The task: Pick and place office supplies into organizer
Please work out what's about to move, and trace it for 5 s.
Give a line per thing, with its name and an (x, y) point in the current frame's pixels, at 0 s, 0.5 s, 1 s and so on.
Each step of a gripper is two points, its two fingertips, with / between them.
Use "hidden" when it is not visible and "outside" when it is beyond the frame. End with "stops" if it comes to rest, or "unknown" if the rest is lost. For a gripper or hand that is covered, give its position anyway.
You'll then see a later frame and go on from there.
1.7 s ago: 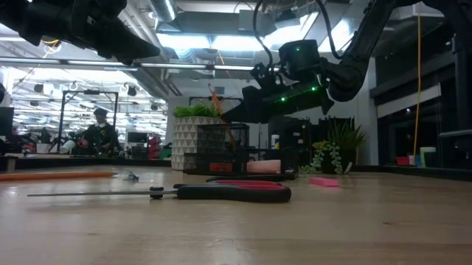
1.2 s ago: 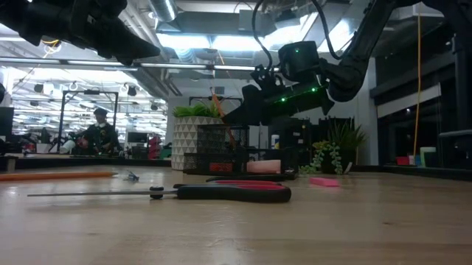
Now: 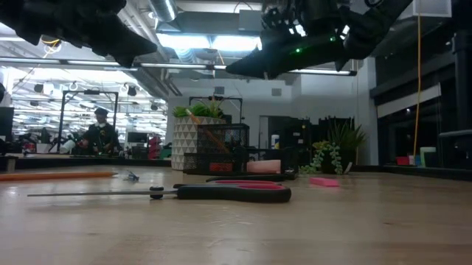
orange pencil: (41, 176) (41, 176) (41, 176) (41, 176) (41, 176) (41, 176) (41, 176) (41, 176) (41, 176) (44, 173) (49, 168)
robot's left gripper: (156, 48)/(156, 48) (141, 73)/(141, 73) (93, 83)/(93, 83) (23, 102)/(23, 101) (20, 123)/(20, 122) (16, 140)/(15, 142) (3, 160)/(1, 166) (9, 164)/(9, 169) outside outside outside
robot's right gripper: (227, 72)/(227, 72) (222, 71)/(222, 72) (222, 70)/(222, 70) (223, 74)/(223, 74) (227, 87)/(227, 87) (227, 88)/(227, 88) (227, 88)/(227, 88) (227, 88)/(227, 88) (226, 95)/(226, 95) stops

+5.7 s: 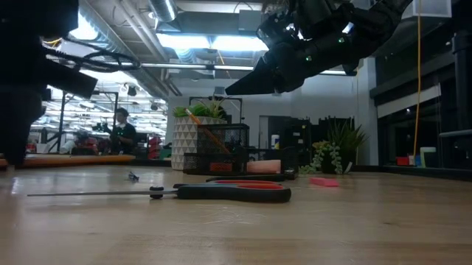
orange pencil: (57, 160) (112, 102) (162, 55) (196, 34) (201, 32) (206, 31) (206, 30) (206, 30) (206, 30) (211, 38) (220, 59)
robot's left gripper: (17, 162)/(16, 163) (94, 108)/(94, 107) (147, 74)/(147, 74) (185, 53)/(185, 53) (193, 53)/(193, 52) (197, 47)/(197, 47) (197, 46)/(197, 46) (197, 46)/(197, 46) (197, 46)/(197, 46) (192, 36)/(192, 35) (177, 19)/(177, 19)
robot's right gripper: (226, 95)/(226, 95) (227, 95)/(227, 95) (220, 59)/(219, 59) (217, 29)/(216, 33) (219, 7)/(217, 14) (218, 24)/(216, 31) (217, 20)/(216, 26) (217, 1)/(216, 8) (216, 3)/(216, 4) (217, 16)/(217, 17) (220, 48)/(221, 49)

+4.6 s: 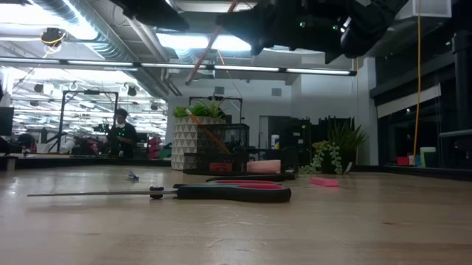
orange pencil: (212, 40) (222, 63) (227, 79) (231, 91) (229, 105) (215, 134) (211, 134) stops
robot's left gripper: (188, 30)/(188, 29) (177, 19)/(177, 19) (171, 38)/(171, 38) (162, 58)/(162, 58) (156, 62)/(156, 62) (156, 62)/(156, 62) (154, 65)/(154, 64) (142, 59)/(142, 59) (150, 59)/(150, 59) (161, 91)/(161, 91) (138, 108)/(136, 107)
robot's right gripper: (218, 19)/(217, 20) (220, 54)/(220, 55) (222, 72)/(223, 72) (226, 82)/(227, 82) (224, 97)/(225, 98) (222, 93)/(225, 94) (221, 47)/(221, 47) (227, 49)/(227, 49) (264, 52)/(264, 52) (289, 63)/(289, 63) (289, 70)/(289, 71)

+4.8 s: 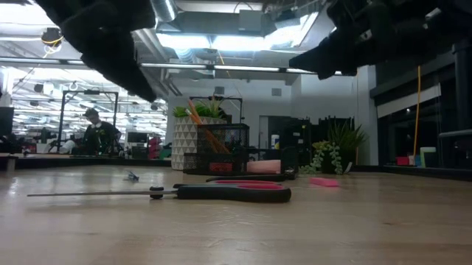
robot's left gripper: (154, 100)/(153, 99) (129, 113)/(125, 112) (120, 158)/(119, 160) (124, 175)/(128, 179) (129, 179)/(135, 182) (132, 177)/(138, 180) (128, 180)/(133, 183) (129, 182)/(131, 184) (131, 181)/(132, 183) (161, 160)/(162, 161) (207, 114)/(209, 115)

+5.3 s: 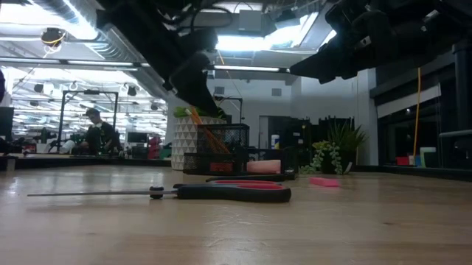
robot's left gripper: (215, 114)/(217, 114) (216, 136)/(218, 137) (222, 149)/(224, 150) (218, 151)/(221, 152) (219, 140)/(223, 141) (184, 96)/(184, 95) (123, 85)/(122, 84) (82, 74)/(82, 74) outside outside outside
robot's right gripper: (290, 74)/(290, 74) (291, 75)/(291, 75) (291, 75)/(291, 76) (291, 76)/(291, 76) (291, 75)/(291, 76) (291, 76)/(291, 76) (292, 78)/(291, 78) (291, 77)/(291, 77) (290, 79)/(290, 79) (291, 83)/(290, 83) (291, 83)/(290, 83)

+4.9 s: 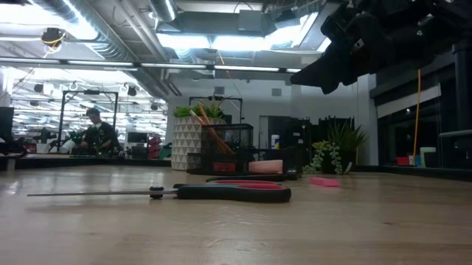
black pen: hidden hidden hidden hidden hidden hidden (133, 4) (152, 33) (194, 39) (223, 45) (235, 53)
robot's left gripper: outside outside outside outside outside outside (111, 10)/(106, 8) (146, 47)/(143, 46) (192, 49)/(191, 49) (223, 48)/(223, 47) (233, 71)/(234, 71)
robot's right gripper: (291, 83)/(290, 83) (291, 83)/(291, 84) (291, 84)/(291, 84) (291, 85)/(291, 85) (292, 86)/(291, 86) (293, 90)/(293, 90) (295, 93)/(294, 93) stops

